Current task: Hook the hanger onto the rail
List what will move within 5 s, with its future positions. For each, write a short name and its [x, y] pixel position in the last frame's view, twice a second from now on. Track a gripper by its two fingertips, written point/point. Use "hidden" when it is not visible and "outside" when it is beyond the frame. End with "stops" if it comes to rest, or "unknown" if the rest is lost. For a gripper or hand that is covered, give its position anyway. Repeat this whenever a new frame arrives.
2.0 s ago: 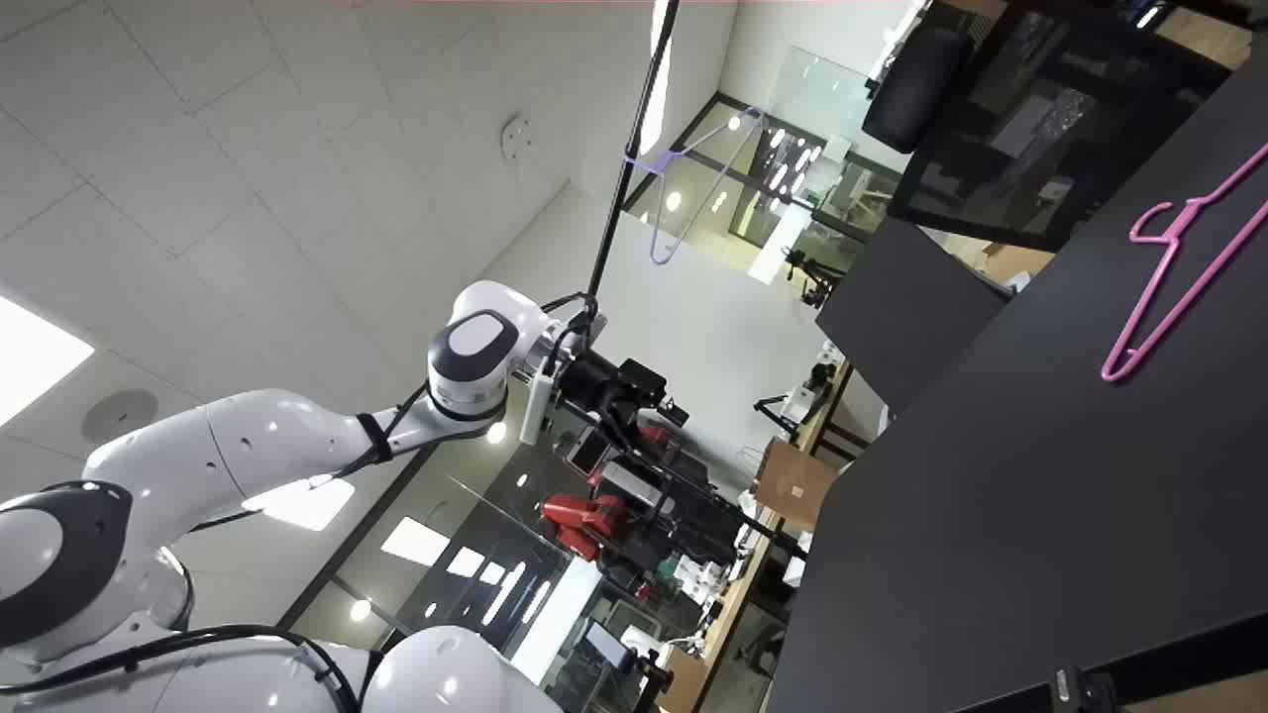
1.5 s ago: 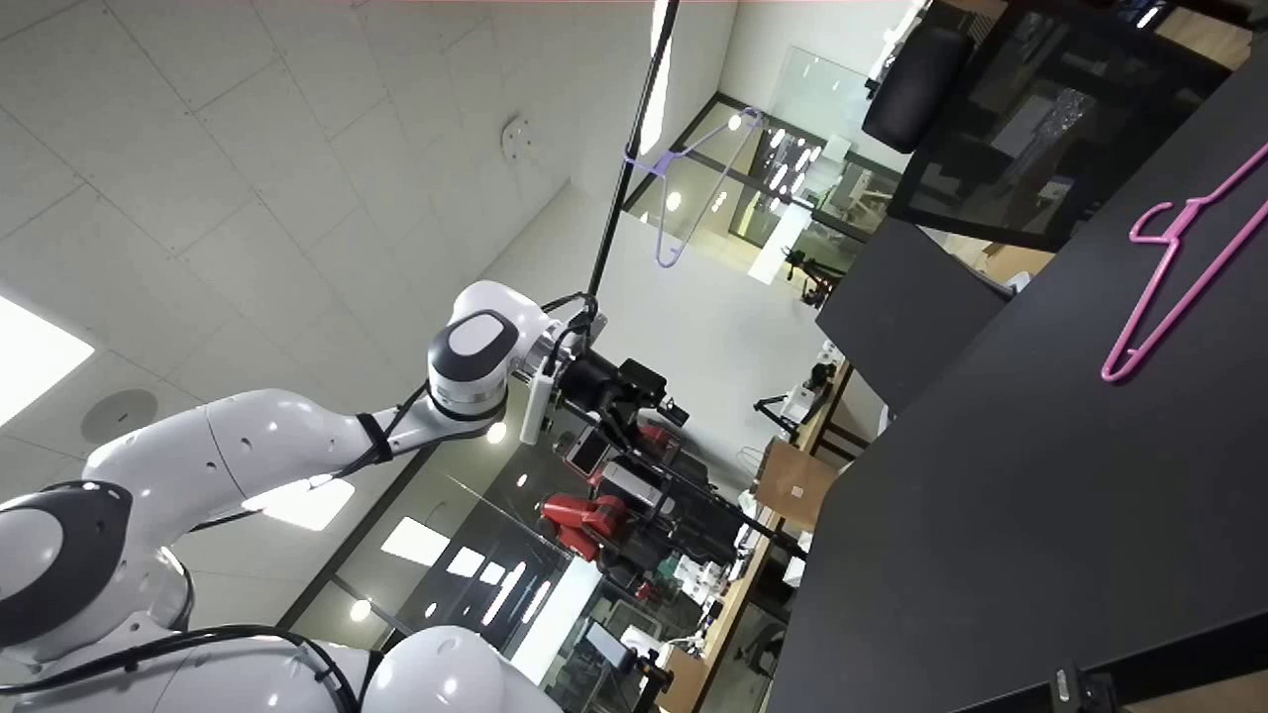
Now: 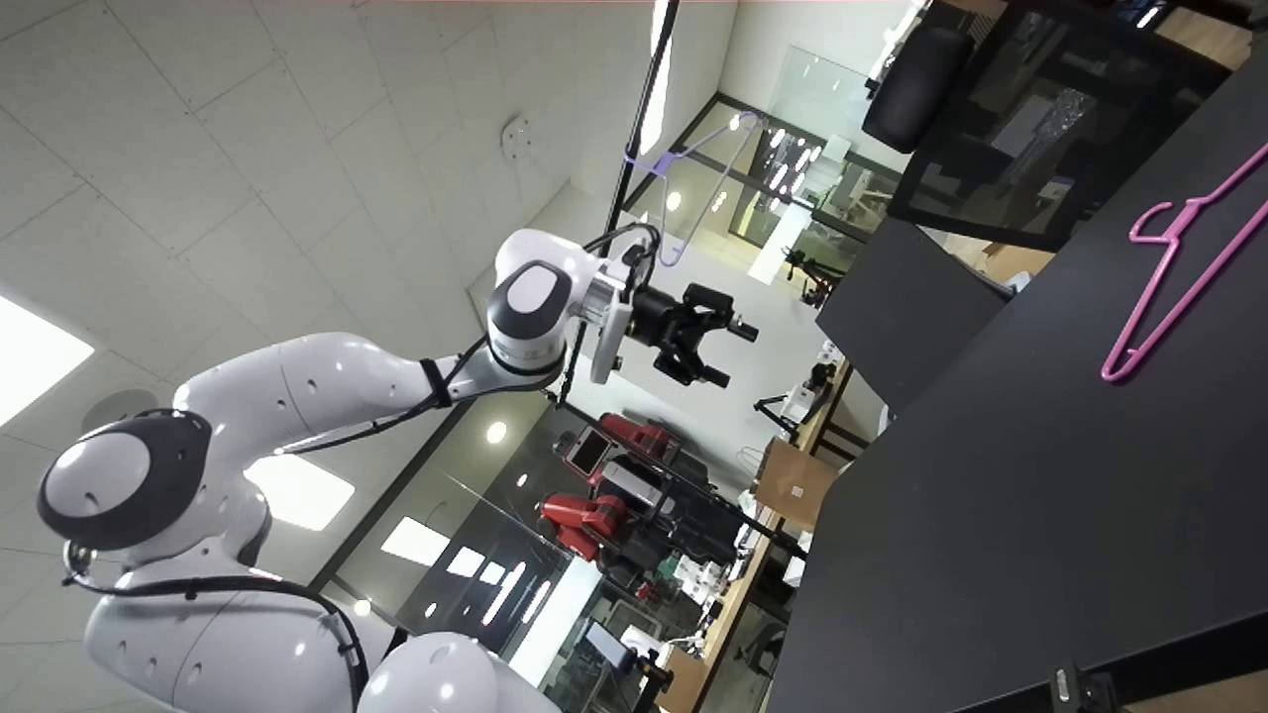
pink plastic hanger: [1195, 252] [1195, 252] [1195, 252] [1195, 252] [1195, 252] [1193, 252] [1193, 252] [1193, 252] [1193, 252] [1158, 234] [1116, 216]
gripper: [756, 335]/[730, 379] [864, 262]/[831, 304] [1014, 240]/[972, 274] [1163, 277]/[1108, 299] [1167, 274]/[1135, 285] [1124, 260]/[1118, 263] [1138, 257]/[1109, 269] [1169, 266]/[1121, 283] [1167, 277]/[1142, 285] [1156, 278]/[1151, 280] [1071, 255]/[1067, 257]

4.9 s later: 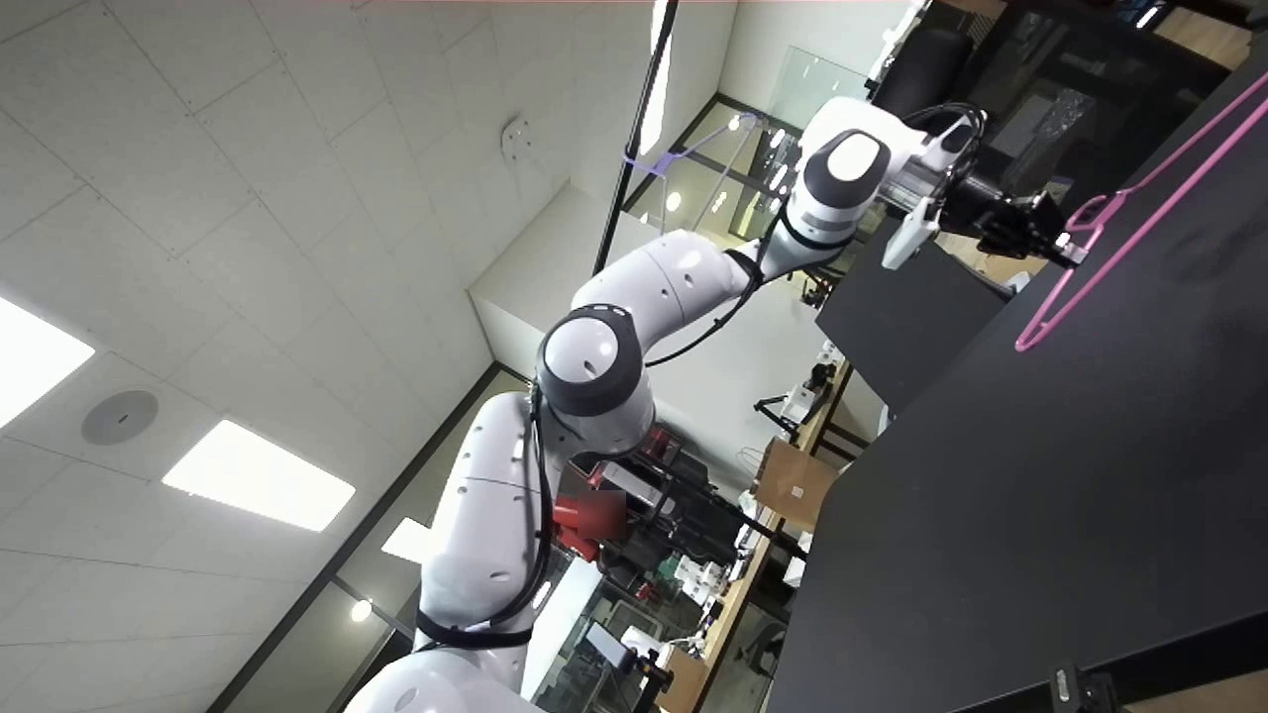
pink plastic hanger: [1127, 218] [1044, 200] [960, 182] [884, 166] [838, 153] [792, 141] [773, 133] [773, 133] [774, 133] [761, 145] [734, 147]
gripper: [1085, 259]/[1081, 261] [986, 234]/[982, 237] [904, 220]/[900, 224] [833, 214]/[829, 216] [782, 203]/[777, 205] [750, 180]/[746, 182] [741, 168]/[736, 171] [741, 167]/[736, 170] [741, 167]/[736, 170] [732, 177]/[728, 179] [709, 180]/[705, 182]

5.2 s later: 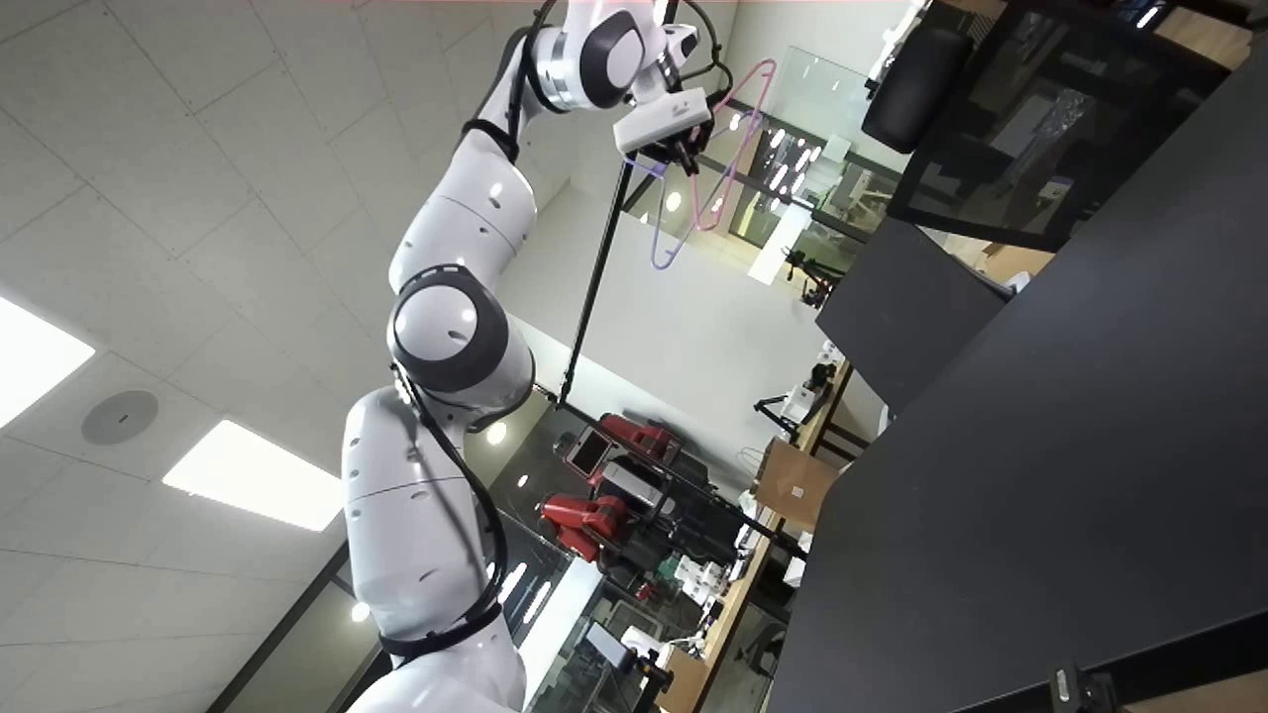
pink plastic hanger: [721, 145] [713, 137] [707, 135] [693, 132] [681, 120] [688, 118] [695, 116] [696, 113] [694, 109] [698, 107] [707, 109]
gripper: [697, 171]/[693, 173] [692, 150]/[687, 151] [690, 163]/[685, 164] [665, 166]/[660, 167] [660, 147]/[656, 148] [673, 148]/[669, 149] [671, 142]/[666, 143] [677, 141]/[672, 141] [670, 136]/[665, 136] [672, 136]/[668, 137] [681, 137]/[676, 137]

